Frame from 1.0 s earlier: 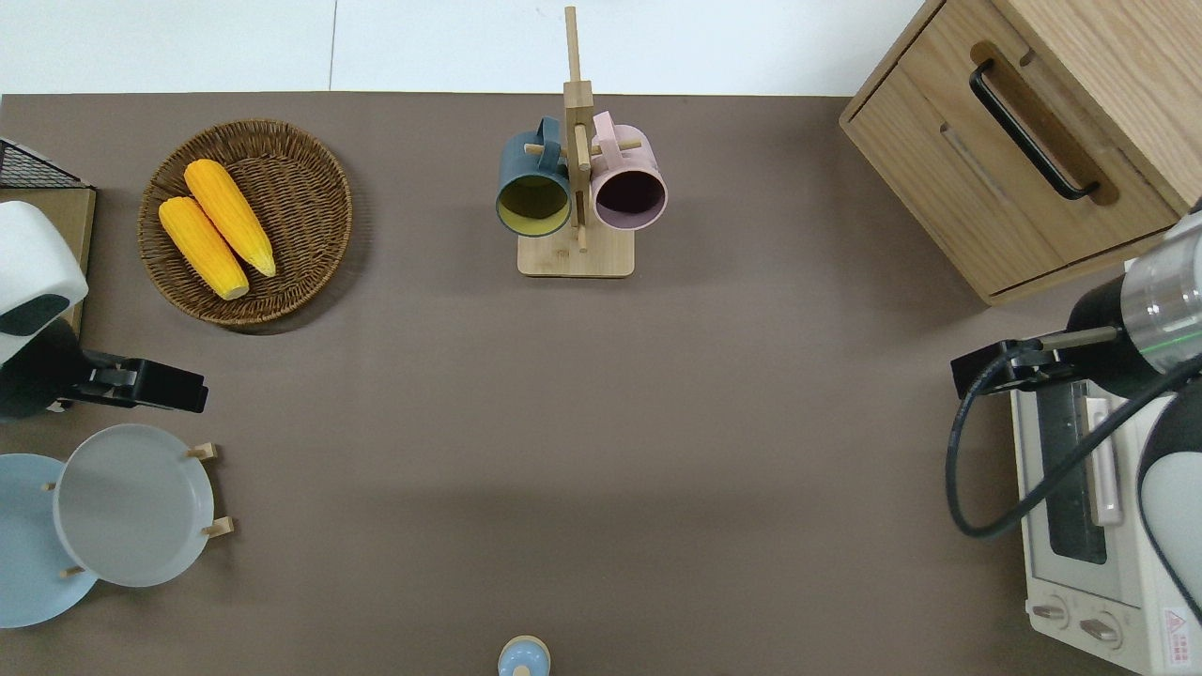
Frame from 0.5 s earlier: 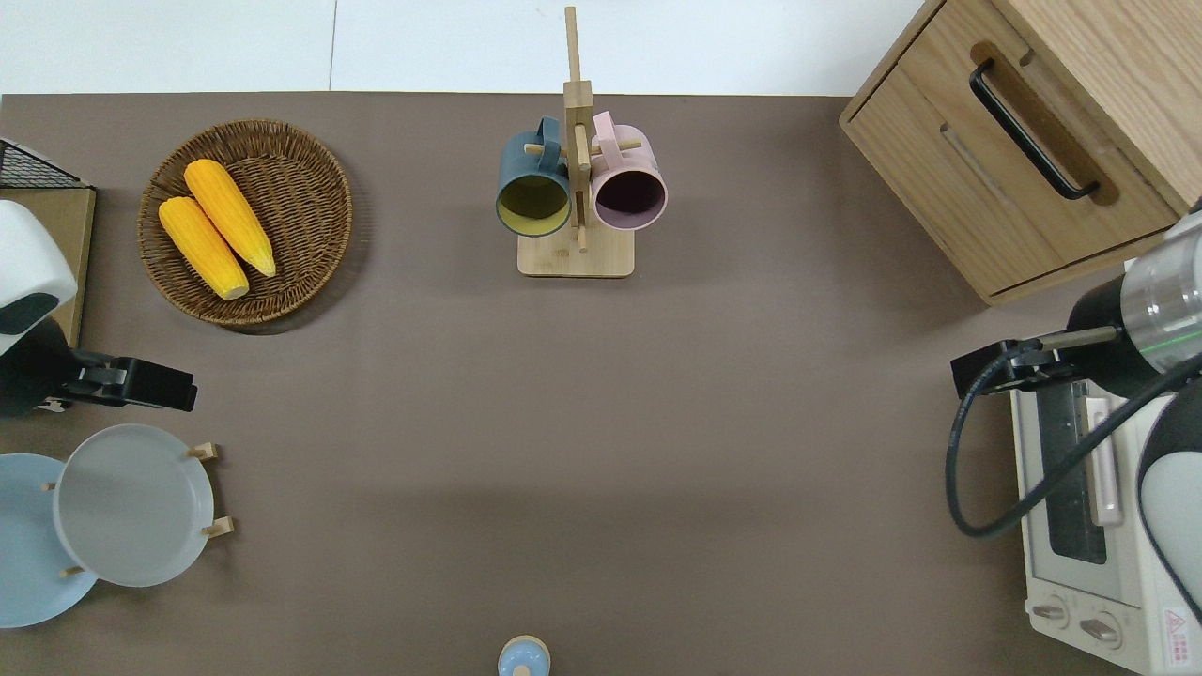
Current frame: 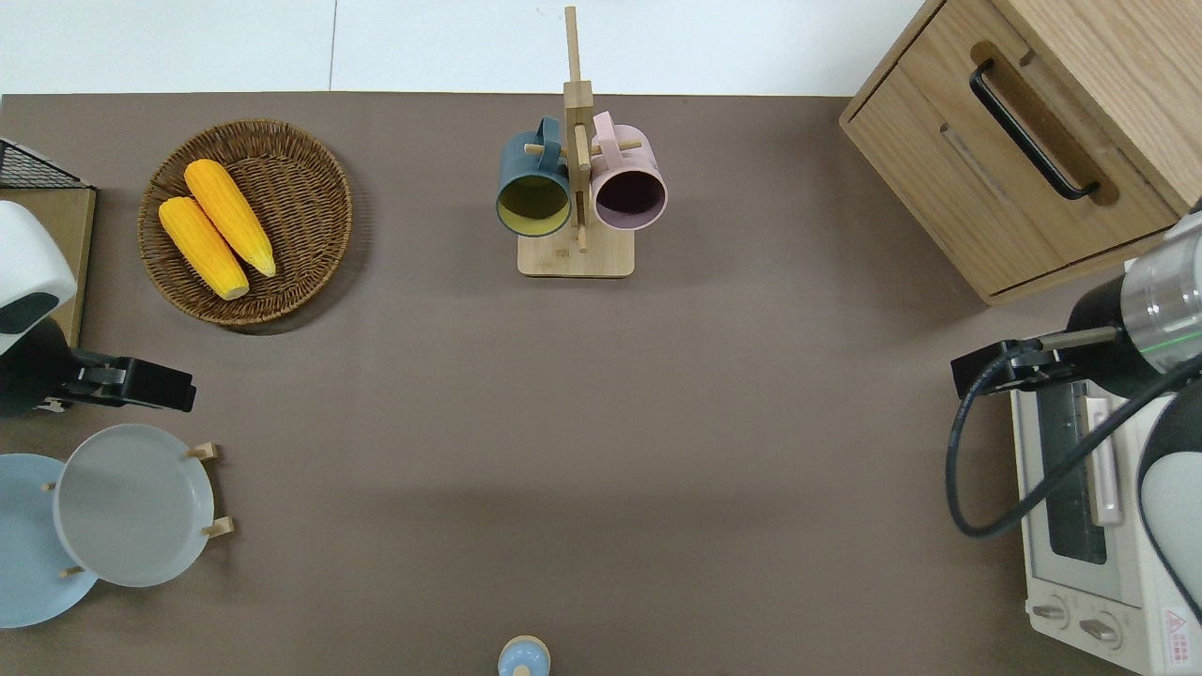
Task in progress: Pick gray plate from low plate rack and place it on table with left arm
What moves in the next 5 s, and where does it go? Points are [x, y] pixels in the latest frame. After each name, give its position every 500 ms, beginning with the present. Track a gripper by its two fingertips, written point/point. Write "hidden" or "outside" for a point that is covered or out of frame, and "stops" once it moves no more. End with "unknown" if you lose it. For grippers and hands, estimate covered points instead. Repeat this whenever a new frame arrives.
gray plate: [133, 505] [133, 505] [133, 505] [133, 505] [133, 505] [134, 505] [137, 504] [136, 503] [120, 502] [105, 502] [89, 501]
left gripper: [195, 391]/[192, 394] [187, 400]/[184, 403] [182, 483]/[178, 484] [169, 480]/[165, 482] [118, 475]/[119, 479] [127, 488]/[124, 492] [121, 491]/[119, 495] [113, 493]/[111, 497] [95, 491]/[93, 494] [78, 489]/[76, 491] [59, 488]/[57, 490]

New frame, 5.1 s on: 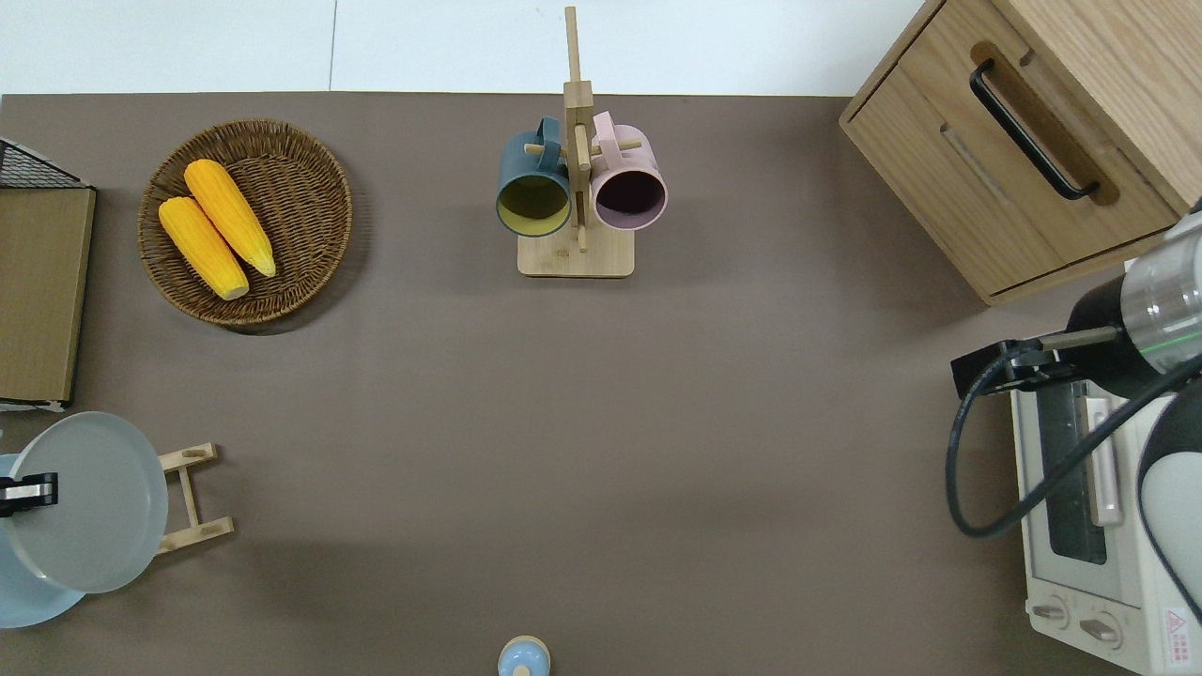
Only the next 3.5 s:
gray plate: [86, 501] [86, 501] [267, 498] [302, 500] [337, 503] [363, 504] stops
left gripper: [56, 488]/[54, 490] [48, 488]/[48, 490] [225, 483]/[223, 484] [262, 485]/[260, 486] [299, 487]/[297, 487] [321, 486]/[319, 486] [317, 479]/[313, 480] [273, 456]/[269, 459]

